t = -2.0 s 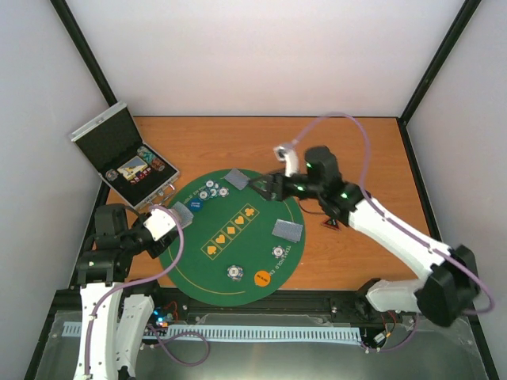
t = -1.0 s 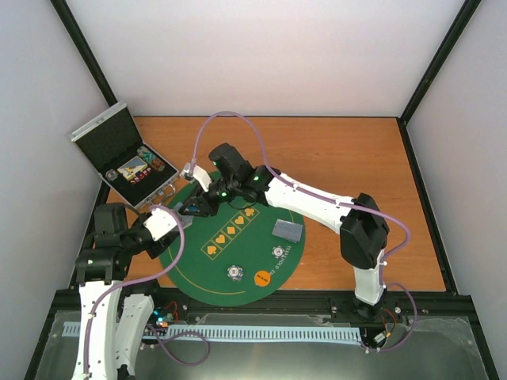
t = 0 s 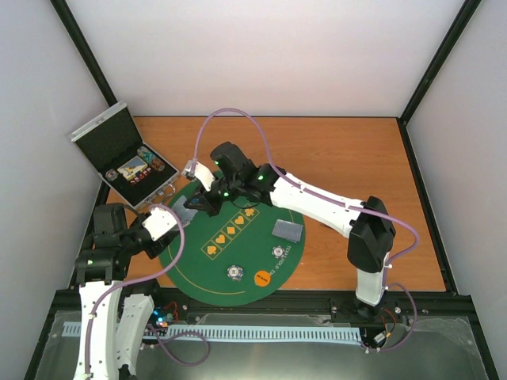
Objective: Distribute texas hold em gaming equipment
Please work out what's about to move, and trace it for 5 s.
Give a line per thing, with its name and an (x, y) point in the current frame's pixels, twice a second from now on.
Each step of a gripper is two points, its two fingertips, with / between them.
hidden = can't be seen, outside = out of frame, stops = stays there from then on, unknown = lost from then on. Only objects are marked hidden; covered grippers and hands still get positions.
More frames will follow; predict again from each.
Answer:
blue-backed playing card: (185, 210) (190, 196) (214, 169) (236, 165) (239, 172) (237, 174) (237, 177) (237, 178) hidden hidden hidden
robot's right gripper: (186, 205)/(186, 205) (196, 195)/(196, 194) (236, 154)/(236, 154) (240, 163)/(240, 163) (242, 173)/(242, 173) (239, 172)/(243, 176) (235, 167)/(249, 175) (222, 164)/(236, 161) (184, 202)/(193, 182) (175, 218)/(184, 198) (178, 210)/(186, 196)

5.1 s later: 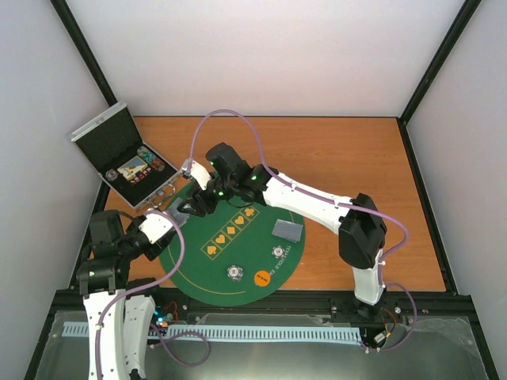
red hearts playing card: (179, 211) (189, 206) (170, 239) (169, 239) (169, 239) (169, 239) (169, 239) (170, 238) (183, 228) (194, 234) (199, 243)
black-suit playing card: hidden (177, 215) (176, 215) (171, 211) stops
robot's right gripper: (179, 209)/(187, 196) (184, 205)/(187, 198) (192, 198)/(194, 195) (193, 211)/(199, 208) (180, 226)/(188, 226) (178, 227)/(184, 228) (175, 232)/(180, 234) (177, 232)/(178, 232) (189, 212)/(189, 212) (192, 227)/(192, 227) (207, 247)/(206, 247)

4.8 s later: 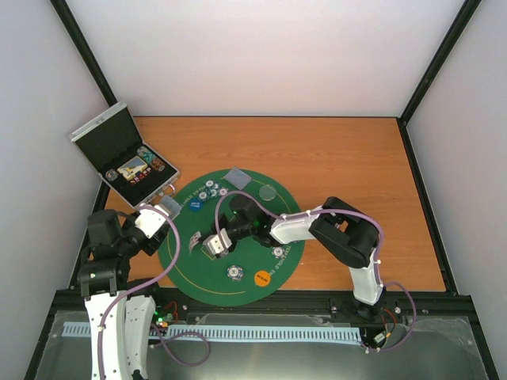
red hearts playing card: (196, 241) (205, 247) stops
black-suit playing card: (169, 208) (169, 208) (169, 208) (169, 208) (169, 208) (169, 208) (169, 210) (172, 213) (173, 215) (174, 213) (181, 205)
robot's right gripper: (199, 241)/(199, 241) (218, 253)/(218, 253) (213, 251)/(213, 251) (214, 256)/(214, 256) (217, 256)/(214, 254) (222, 254)/(214, 250) (206, 213)/(206, 179) (177, 200)/(186, 184) (168, 213)/(177, 199) (174, 211)/(184, 196) (179, 206)/(181, 203)

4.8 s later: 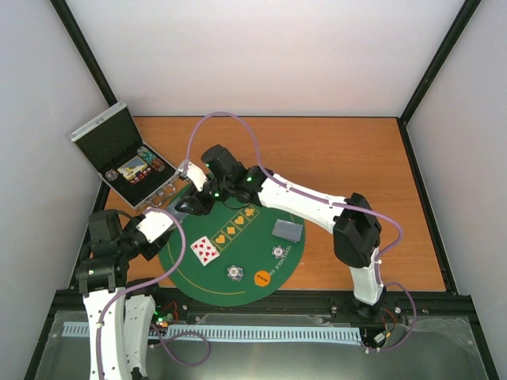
black-suit playing card: (177, 211) (190, 194) (203, 186) (214, 213) (216, 228) (216, 236) stops
robot's right gripper: (177, 208)/(182, 200) (183, 201)/(183, 201) (216, 173)/(216, 173) (222, 214)/(222, 214) (221, 228)/(221, 228) (221, 237)/(220, 236) (225, 244)/(224, 242) (223, 245)/(221, 242) (225, 250)/(221, 243) (218, 243)/(211, 213) (175, 203)/(182, 181)

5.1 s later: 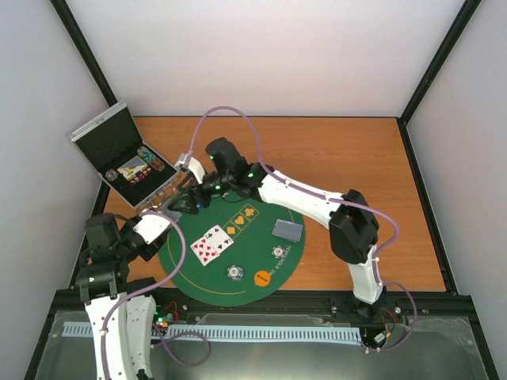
red diamonds playing card: (169, 214) (170, 213) (172, 211) (175, 209) (194, 181) (232, 195) (225, 210) (229, 221) (229, 225) stops
robot's right gripper: (169, 209)/(177, 190) (171, 211)/(175, 203) (175, 209)/(177, 206) (178, 206)/(178, 205) (202, 175)/(202, 175) (237, 202)/(237, 201) (230, 213)/(230, 213) (237, 228)/(237, 228) (236, 232)/(236, 231) (240, 236)/(236, 229) (232, 195)/(243, 164)

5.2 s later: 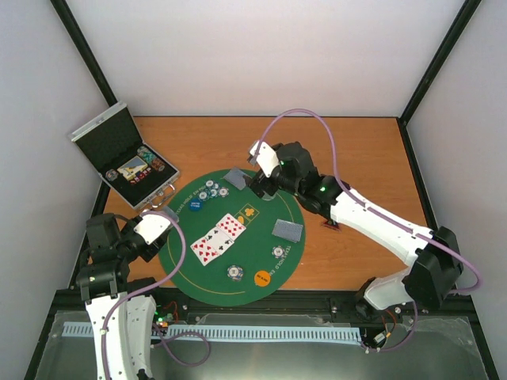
robot's right gripper: (245, 177)/(266, 151) (266, 180)/(291, 164) (316, 214)/(345, 211) (315, 223)/(343, 222) (317, 223)/(341, 224) (322, 222)/(340, 222) (319, 219)/(344, 219) (322, 223)/(343, 225) (324, 221)/(342, 222) (324, 218)/(341, 218) (267, 233)/(281, 224)

